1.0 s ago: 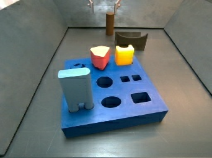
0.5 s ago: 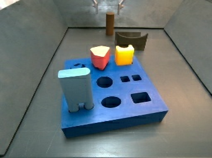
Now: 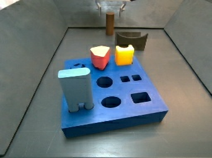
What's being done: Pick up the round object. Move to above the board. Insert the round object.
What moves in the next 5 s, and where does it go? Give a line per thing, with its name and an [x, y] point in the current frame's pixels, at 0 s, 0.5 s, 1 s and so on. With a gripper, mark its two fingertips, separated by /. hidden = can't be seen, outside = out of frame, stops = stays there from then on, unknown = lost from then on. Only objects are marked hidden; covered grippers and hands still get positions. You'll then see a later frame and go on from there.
brown cylinder: [110, 24] [110, 24] [109, 24] [109, 24] [108, 23] [113, 12] [117, 3] hidden hidden [113, 4] [109, 12]
gripper: [119, 17]/[102, 16] [118, 21]/[101, 20] [113, 21]/[106, 21] [113, 21]/[106, 21] [113, 20]/[106, 20] [118, 7]/[110, 8] outside outside outside outside [118, 3]/[104, 2]

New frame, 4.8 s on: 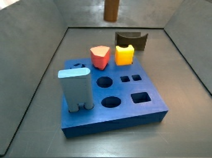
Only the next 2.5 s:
brown cylinder: [111, 7] [106, 19] [104, 33] [105, 48] [104, 59] [104, 70]
gripper: outside [115, 14]/[99, 13] [114, 22]/[97, 20] [115, 42]/[98, 41] [114, 55]/[98, 54] [113, 66]/[98, 66]

